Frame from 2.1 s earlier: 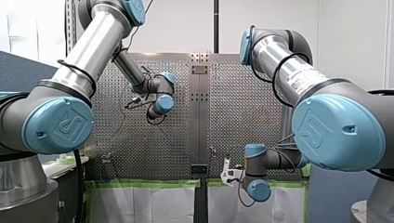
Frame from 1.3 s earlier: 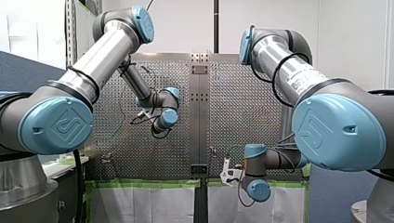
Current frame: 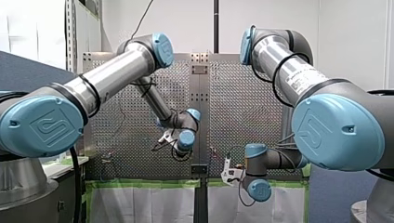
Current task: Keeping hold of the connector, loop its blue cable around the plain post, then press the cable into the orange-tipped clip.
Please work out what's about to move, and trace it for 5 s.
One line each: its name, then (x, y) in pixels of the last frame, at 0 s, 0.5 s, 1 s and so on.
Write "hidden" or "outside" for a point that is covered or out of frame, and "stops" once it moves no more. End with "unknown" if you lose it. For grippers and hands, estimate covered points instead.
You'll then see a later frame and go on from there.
blue cable with connector: (146, 167) (148, 169) (150, 171) (151, 172) stops
robot's left gripper: (182, 153) (188, 166) (191, 172) (198, 172) (206, 173) (207, 174) (206, 165) (202, 159) (201, 155) (202, 156) (202, 159)
robot's right gripper: (240, 171) (240, 172) (240, 172) (238, 174) (237, 175) (238, 175) (240, 170) (242, 167) (244, 163) stops

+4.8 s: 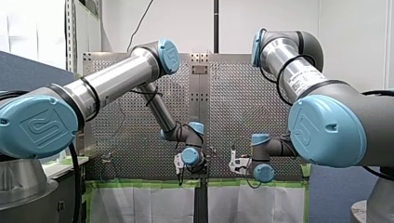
robot's left gripper: (203, 160) (200, 157) (196, 155) (196, 152) (196, 153) (195, 157) (198, 149) (204, 145) (203, 154) (198, 147) (193, 146)
robot's right gripper: (245, 161) (248, 164) (251, 164) (254, 161) (255, 161) (254, 161) (252, 162) (248, 164) (245, 167) (245, 161) (249, 168)

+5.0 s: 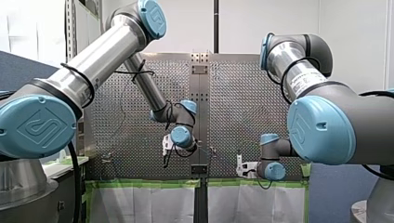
robot's left gripper: (193, 146) (194, 147) (198, 149) (202, 153) (206, 156) (206, 156) (205, 156) (200, 158) (195, 160) (193, 160) (197, 144)

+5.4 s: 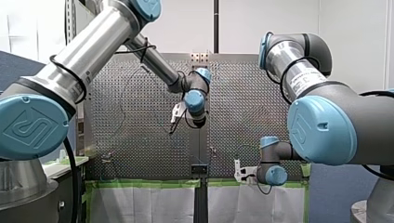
blue cable with connector: (150, 157) (151, 157) (151, 160) (150, 161) (150, 161) (151, 162) (150, 164) (150, 166) (149, 168) (148, 170) (148, 171)
robot's left gripper: (201, 124) (203, 125) (204, 136) (198, 139) (196, 143) (198, 146) (197, 153) (197, 161) (195, 168) (192, 175) (191, 185)

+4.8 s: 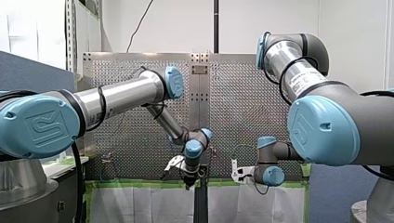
blue cable with connector: (148, 171) (147, 171) (145, 163) (145, 159) (145, 154) (146, 147) (147, 142) (147, 140) (148, 139) stops
robot's left gripper: (191, 184) (191, 186) (187, 193) (188, 195) (189, 195) (191, 183) (190, 169) (193, 169) (197, 160) (199, 159) (200, 156)
robot's right gripper: (243, 173) (243, 173) (242, 173) (242, 173) (242, 173) (243, 173) (247, 170) (250, 167) (251, 164) stops

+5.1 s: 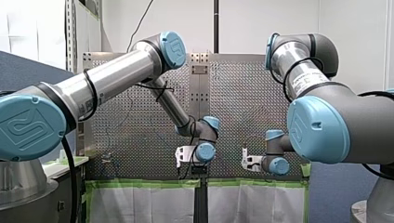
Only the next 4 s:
robot's left gripper: (200, 155) (200, 154) (202, 153) (200, 153) (198, 152) (197, 148) (195, 147) (193, 146) (193, 144)
robot's right gripper: (253, 161) (253, 161) (253, 159) (253, 158) (254, 158) (257, 156) (258, 152) (258, 149) (262, 148)

